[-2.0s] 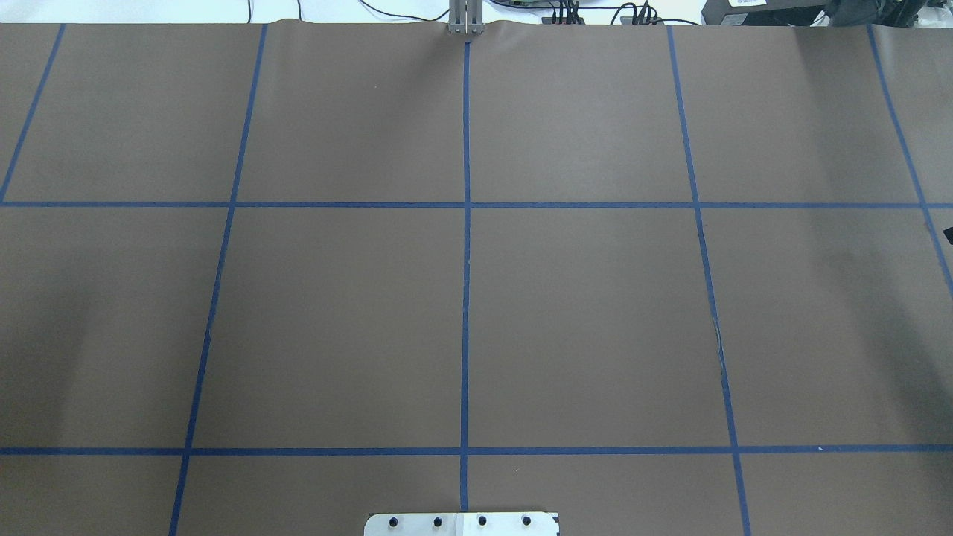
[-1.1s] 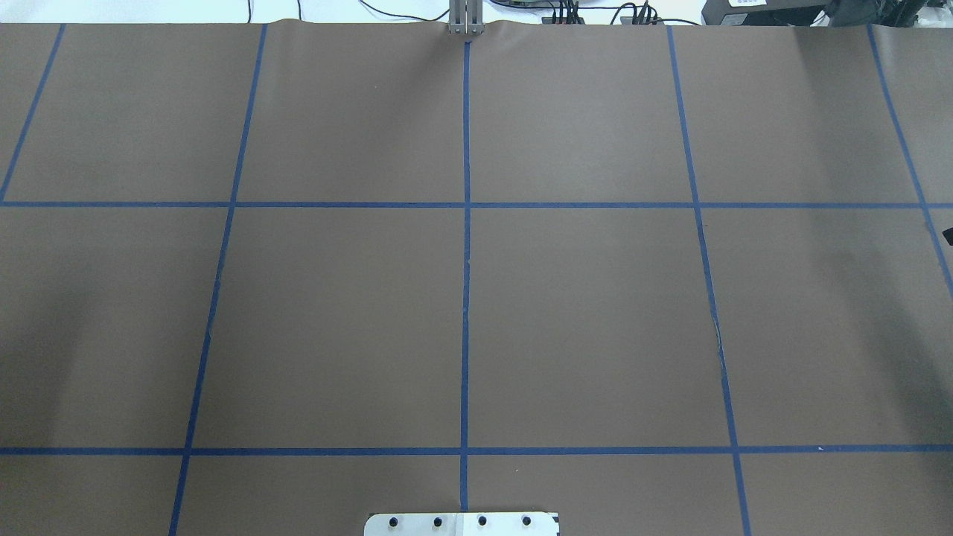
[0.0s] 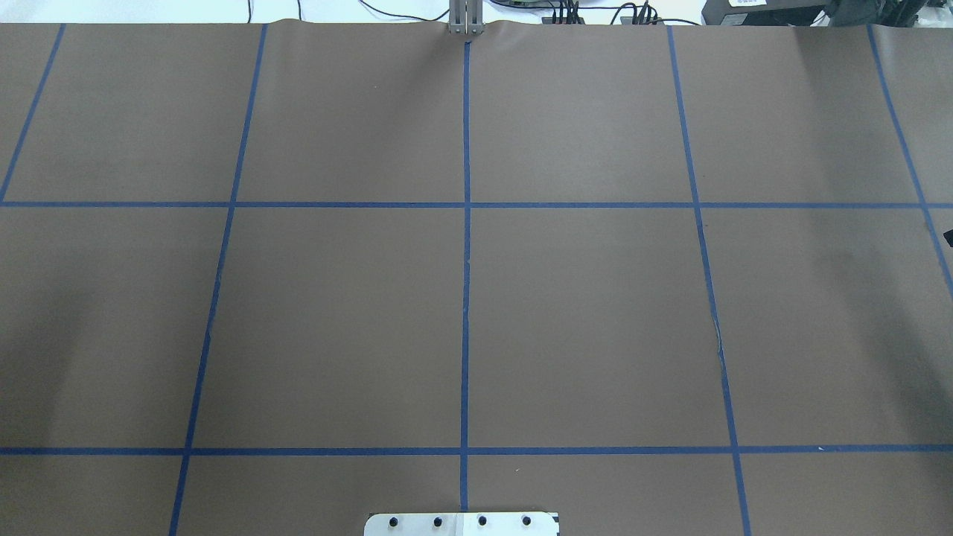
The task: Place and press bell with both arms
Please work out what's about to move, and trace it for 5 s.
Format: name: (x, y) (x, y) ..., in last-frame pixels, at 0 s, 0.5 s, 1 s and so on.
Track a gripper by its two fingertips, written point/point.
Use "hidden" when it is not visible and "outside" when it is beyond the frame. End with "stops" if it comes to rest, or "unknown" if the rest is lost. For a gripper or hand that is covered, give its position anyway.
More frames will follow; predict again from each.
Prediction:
light blue bell: hidden hidden (42, 410) (248, 349) (411, 306) (451, 304) (465, 305) (463, 305) (464, 308) stops
robot's left gripper: outside outside (25, 405)/(65, 407) (227, 340)/(271, 338) (391, 312)/(434, 309) (443, 307)/(483, 303) (445, 310)/(485, 307) (444, 310)/(483, 307) (445, 313)/(485, 310) (446, 317)/(486, 314) (441, 312)/(494, 308)

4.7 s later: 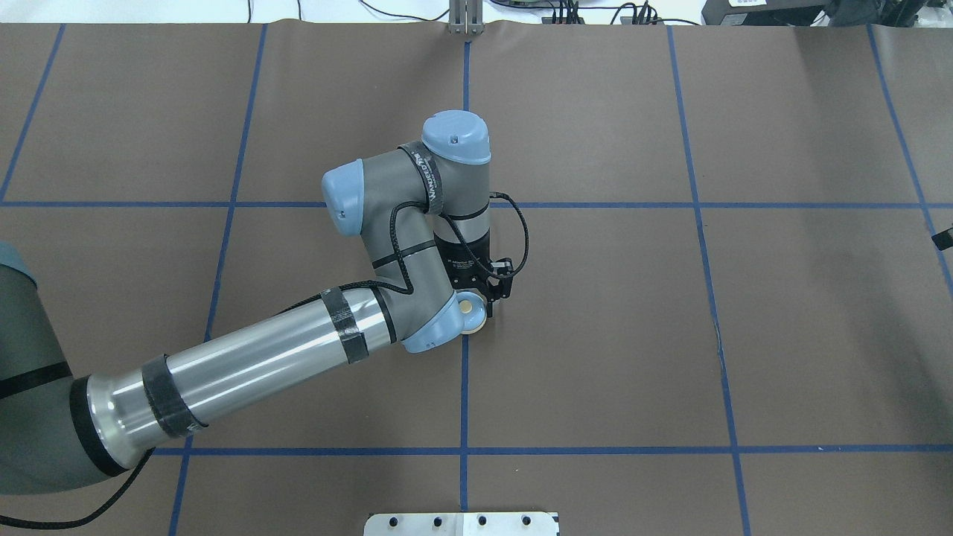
robot's left gripper: (445, 316)/(488, 313) (439, 296)/(494, 291) (381, 251)/(439, 242) (258, 249)/(317, 243) (175, 243)/(233, 240) (169, 236)/(228, 234) (169, 235)/(228, 233) (167, 236)/(227, 233) (167, 236)/(227, 234) (159, 229)/(218, 227) (74, 222)/(130, 229)
robot's right gripper: (944, 234)/outside (912, 217)/outside (780, 189)/(834, 185) (597, 230)/(651, 235) (495, 278)/(517, 280) (473, 290)/(473, 290) (468, 292)/(468, 292) (464, 292)/(464, 292) (481, 285)/(481, 285) (630, 244)/(630, 244) (839, 190)/(839, 190)

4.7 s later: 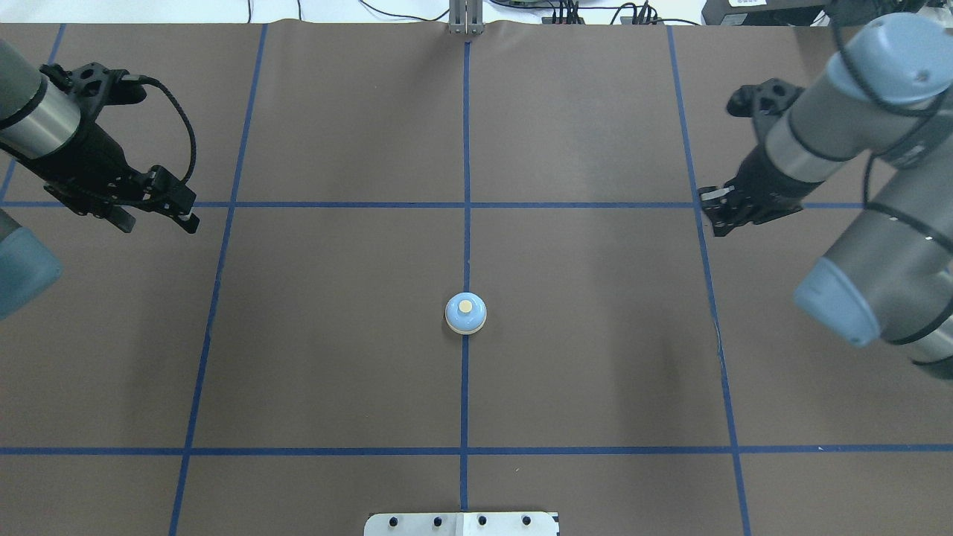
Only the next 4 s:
robot's left gripper: (134, 226)/(192, 227) (4, 220)/(60, 231) outside outside outside stops
robot's right gripper: (722, 217)/(722, 217) (922, 178)/(922, 178) outside outside outside outside stops

